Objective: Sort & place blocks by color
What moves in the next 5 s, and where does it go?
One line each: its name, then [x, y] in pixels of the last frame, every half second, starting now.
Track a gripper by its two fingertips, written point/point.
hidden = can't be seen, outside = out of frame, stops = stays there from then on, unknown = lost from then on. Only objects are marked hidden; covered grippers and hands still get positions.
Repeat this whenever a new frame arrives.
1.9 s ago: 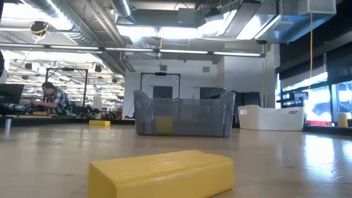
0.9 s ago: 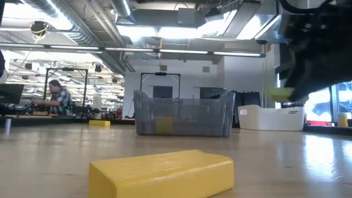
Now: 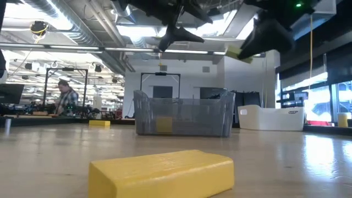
green block: [239, 54] [213, 47] [210, 46] [206, 44] [201, 48] [196, 52] [118, 34] [22, 12] hidden hidden hidden
robot's left gripper: [204, 40]/[213, 24] [204, 41]/[212, 25] [198, 48]/[208, 34] [197, 53]/[208, 41] [203, 49]/[206, 45] [200, 52]/[202, 50] [143, 32]/[144, 30] [20, 9]/[18, 4] outside outside outside
robot's right gripper: [239, 58]/[239, 54] [214, 50]/[214, 47] [212, 51]/[212, 47] [207, 46]/[207, 42] [206, 45]/[207, 42] [205, 45]/[206, 41] [214, 19]/[215, 17] [214, 4]/[210, 6] [226, 1]/[218, 7] [226, 2]/[218, 8] [229, 5]/[221, 12]

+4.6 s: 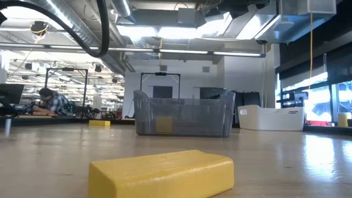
yellow rectangular block: [161, 175] [161, 175] [161, 175] [161, 175] [161, 175] [161, 175] [161, 175] [161, 175] [161, 175] [146, 176] [135, 144]
robot's left gripper: outside outside [55, 29]/[58, 22] [73, 37]/[76, 32] [86, 44]/[91, 40] [85, 45]/[90, 41] [83, 42]/[87, 38] [86, 4]/outside outside outside outside
robot's right gripper: [227, 2]/[219, 8] [230, 8]/[222, 15] [220, 24]/[218, 29] [236, 9]/[226, 22] outside/[227, 4] outside [227, 21]/[189, 35] [218, 48]/[163, 68] [235, 107]/[150, 114] outside/[137, 181] [147, 181]/[121, 169]

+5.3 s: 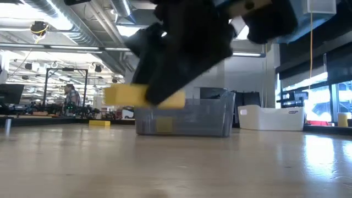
yellow rectangular block: [145, 96] [165, 63] [181, 95] [196, 115] [196, 121] [196, 126] stops
robot's left gripper: outside outside outside [105, 9]/outside [112, 18]/[115, 10] [113, 40]/[118, 37] [104, 56]/[107, 54] [100, 85]/[101, 83] [98, 100]/[98, 98] [97, 100]/[98, 98] [101, 99]/[103, 97]
robot's right gripper: [149, 102]/[135, 103] [164, 63]/[161, 65] [180, 95]/[178, 95] [194, 117]/[191, 116] [201, 117]/[193, 116] [188, 56]/[180, 59] [186, 27]/[183, 33] [184, 25]/[182, 31] [186, 18]/[182, 27] stops

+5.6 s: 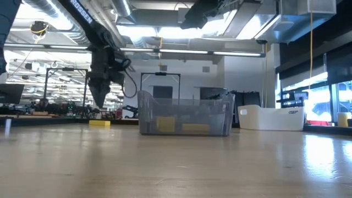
yellow rectangular block: [100, 123] [100, 123] [100, 123] [100, 123] [100, 123] [100, 123] [100, 123] [98, 115] [120, 90] [141, 64] [160, 61]
robot's left gripper: [101, 107]/[99, 105] [106, 114]/[104, 114] [105, 122]/[102, 122] [107, 123]/[103, 123] [105, 125]/[101, 124] [103, 125]/[100, 125] [102, 125]/[100, 125] [103, 118]/[102, 118] [116, 89]/[115, 88] [131, 67]/[128, 64] [174, 57]/[173, 54]
robot's right gripper: [186, 18]/[182, 27] [186, 18]/[182, 28] [186, 18]/[182, 28] [186, 18]/[182, 28] [186, 18]/[182, 28] [186, 18]/[182, 28] [186, 18]/[182, 28] [186, 18]/[182, 28] [186, 18]/[182, 28] [186, 18]/[182, 27] [196, 5]/[187, 17]

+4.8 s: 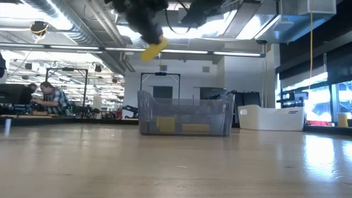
yellow rectangular block: [154, 48] [169, 81] [180, 112] [182, 124] stops
robot's left gripper: [161, 49]/[158, 46] [183, 82]/[182, 79] [183, 103]/[182, 101] [184, 101]/[183, 99] [168, 51]/[168, 51] [130, 2]/[130, 2] outside outside outside outside outside
robot's right gripper: [189, 13]/[182, 22] outside/[197, 4] outside outside outside outside outside outside outside outside outside

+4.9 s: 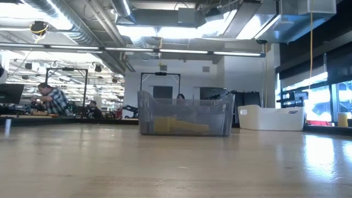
robot's left gripper: outside outside [85, 12]/[85, 12] [97, 38]/[97, 38] [99, 54]/[99, 54] [99, 56]/[99, 56] [99, 64]/[99, 64] stops
robot's right gripper: outside outside outside outside [289, 24]/[289, 24] [280, 46]/[280, 46] stops

